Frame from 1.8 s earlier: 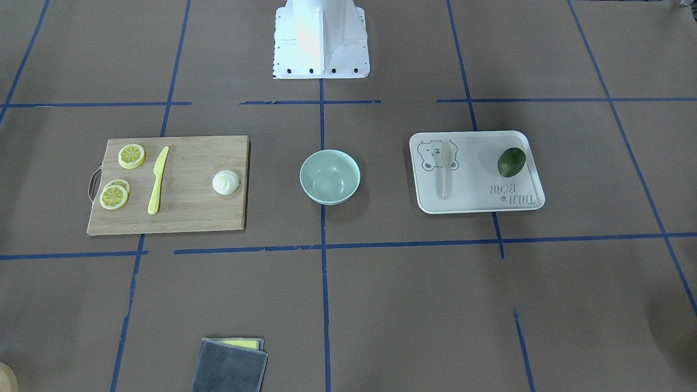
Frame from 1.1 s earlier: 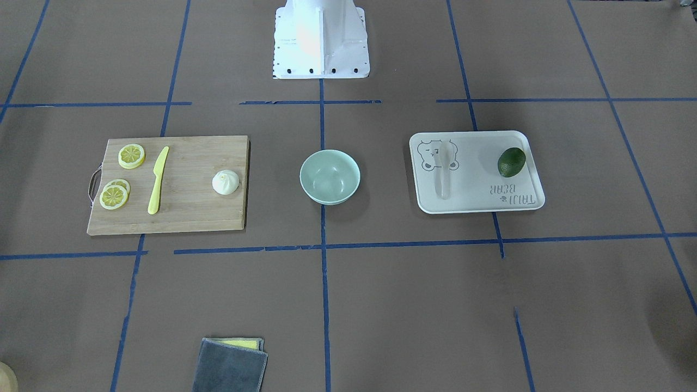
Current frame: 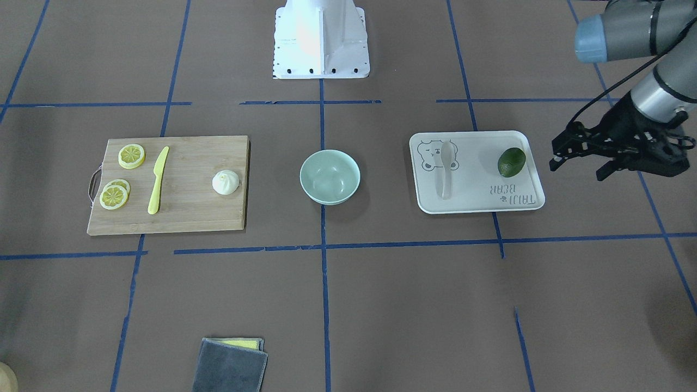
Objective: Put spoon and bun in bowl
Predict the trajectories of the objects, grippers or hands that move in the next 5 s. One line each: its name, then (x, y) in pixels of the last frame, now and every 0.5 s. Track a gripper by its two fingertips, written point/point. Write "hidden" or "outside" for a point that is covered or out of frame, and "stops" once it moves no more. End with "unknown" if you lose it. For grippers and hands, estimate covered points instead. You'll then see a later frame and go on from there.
robot's left gripper: (599, 176)/(555, 167) (520, 176)/(481, 172) (478, 175)/(443, 174) (470, 180)/(437, 179) (464, 180)/(434, 179) (460, 179)/(433, 179) (458, 180)/(436, 179) (451, 180)/(444, 180) (451, 176)/(445, 176) (452, 176)/(446, 176) (416, 174)/(410, 176)
robot's right gripper: outside outside (6, 187)/outside (35, 179)/outside (47, 178)/(4, 183) (57, 176)/(14, 182) (67, 174)/(24, 179) (72, 172)/(28, 178) (97, 170)/(55, 176) (156, 172)/(115, 177) (224, 174)/(186, 178)

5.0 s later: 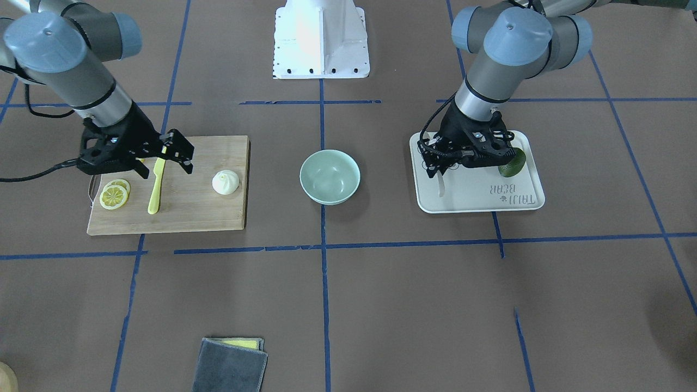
white spoon: (440, 166) (413, 165) (386, 164) (359, 163) (345, 168) (332, 173) (330, 180) (332, 188) stops
round white bun: (225, 182) (226, 183) (227, 183) (228, 184) (225, 185) (222, 187) (233, 185) (248, 182) (286, 177) (328, 172) (334, 171)
robot's left gripper: (418, 174)/(412, 176) (398, 172)/(392, 174) (384, 171)/(378, 172) (355, 177)/(350, 179) (337, 182)/(331, 184) (337, 187)/(332, 188) (347, 191)/(333, 195) (383, 190)/(350, 199) (456, 183)/(416, 189) (530, 190)/(485, 195) (585, 196)/(535, 199)
robot's right gripper: (221, 174)/(183, 178) (240, 173)/(203, 176) (240, 174)/(219, 177) (233, 177)/(229, 177) (228, 179)/(223, 179) (227, 179)/(224, 179) (229, 178)/(226, 179) (248, 176)/(244, 176) (300, 170)/(297, 171) (335, 166)/(331, 167) (347, 158)/(326, 164)

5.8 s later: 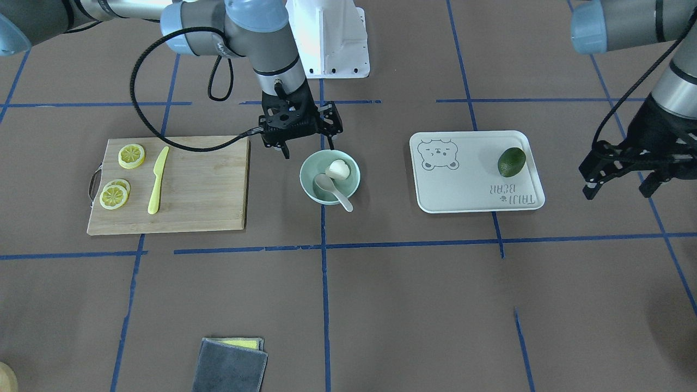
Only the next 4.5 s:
robot's left gripper: (667, 191)/(613, 191) outside outside outside outside outside stops
robot's right gripper: (310, 148)/(267, 156) (204, 159)/(154, 168) (43, 173)/outside outside outside outside outside outside outside outside

